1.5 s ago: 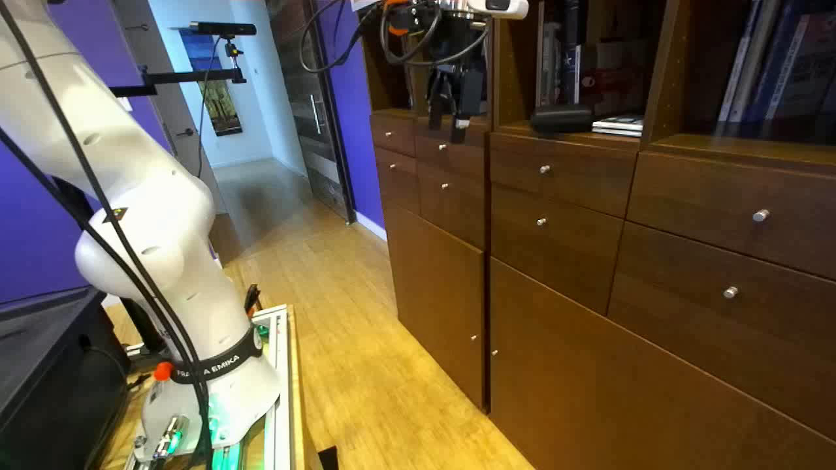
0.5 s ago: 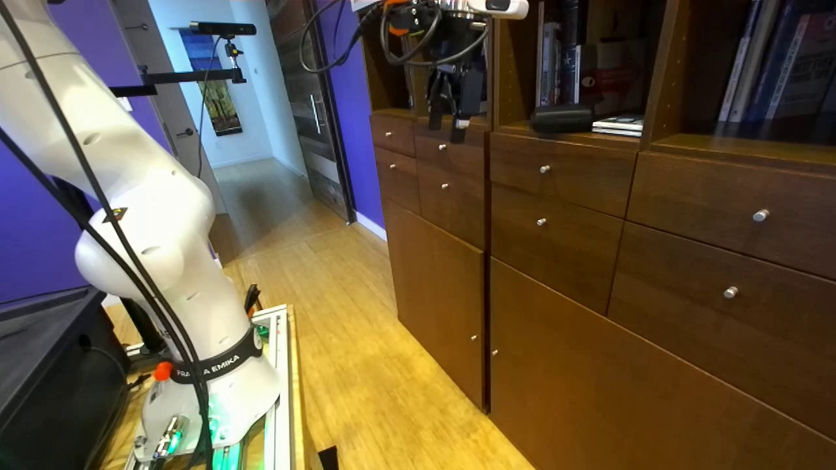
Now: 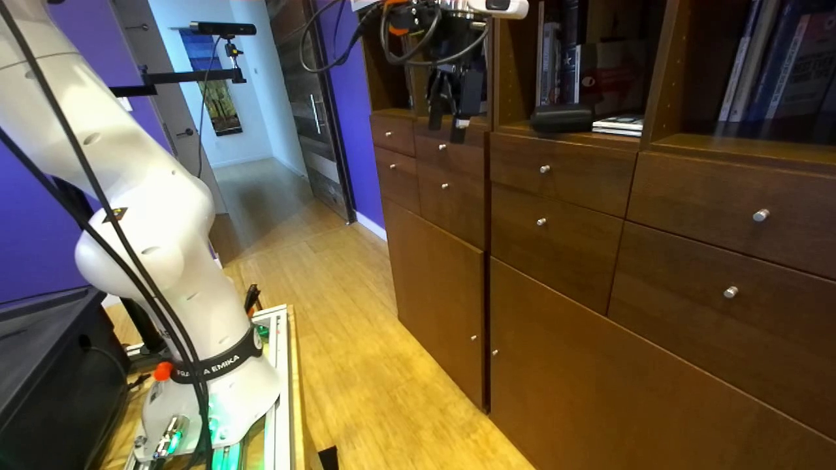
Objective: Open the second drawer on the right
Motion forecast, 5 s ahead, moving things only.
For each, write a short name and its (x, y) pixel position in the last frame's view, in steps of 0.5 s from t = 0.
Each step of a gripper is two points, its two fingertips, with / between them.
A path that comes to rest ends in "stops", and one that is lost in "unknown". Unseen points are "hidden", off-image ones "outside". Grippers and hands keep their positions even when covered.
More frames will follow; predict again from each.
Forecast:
gripper: (457, 142)/(437, 130) (502, 146)/(476, 133) (603, 174)/(557, 161) (666, 239)/(606, 219) (673, 244)/(612, 223) (695, 289)/(633, 261) (731, 302)/(665, 273) (743, 306)/(676, 279) (744, 306)/(697, 288) (747, 304)/(716, 293) (733, 302)/(723, 298)

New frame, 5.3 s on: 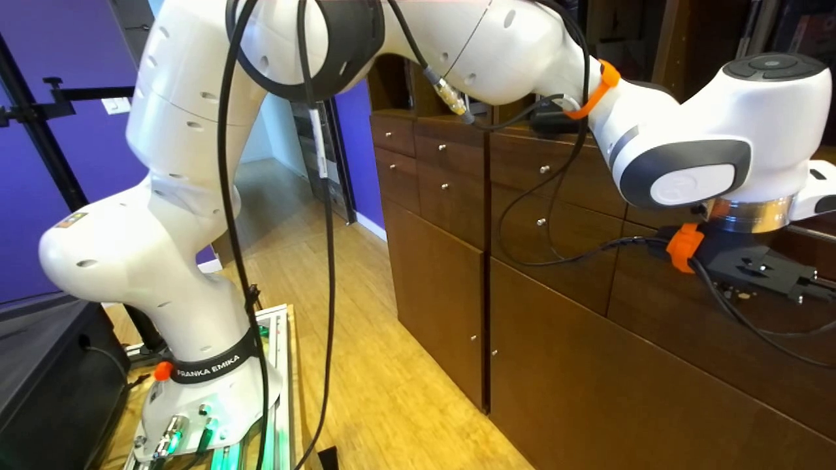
brown wooden drawer with metal knob: (729, 311) (724, 317) (716, 326) (710, 333) (705, 338) (704, 339) (704, 339) (704, 339) (703, 340) (701, 342) (693, 349)
gripper: (733, 302)/(723, 298) (724, 311)/(713, 307) (704, 331)/(694, 325) (695, 345)/(682, 338) (728, 378)/(674, 344) (811, 387)/(705, 328) (791, 327)/(692, 281) (773, 307)/(686, 269) (774, 318)/(690, 280) (784, 329)/(694, 292) (816, 365)/(710, 323)

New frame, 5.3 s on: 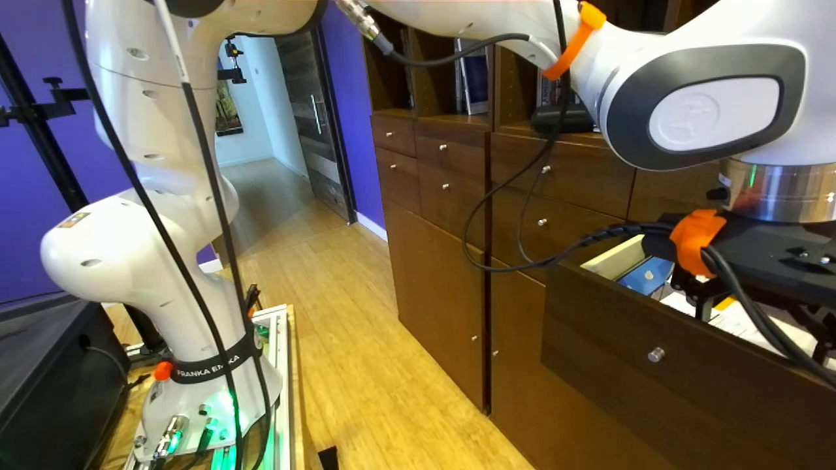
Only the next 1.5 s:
gripper: (814, 368)/(708, 326) (801, 356)/(695, 314) (738, 258)/(647, 228) (657, 193)/(591, 171)

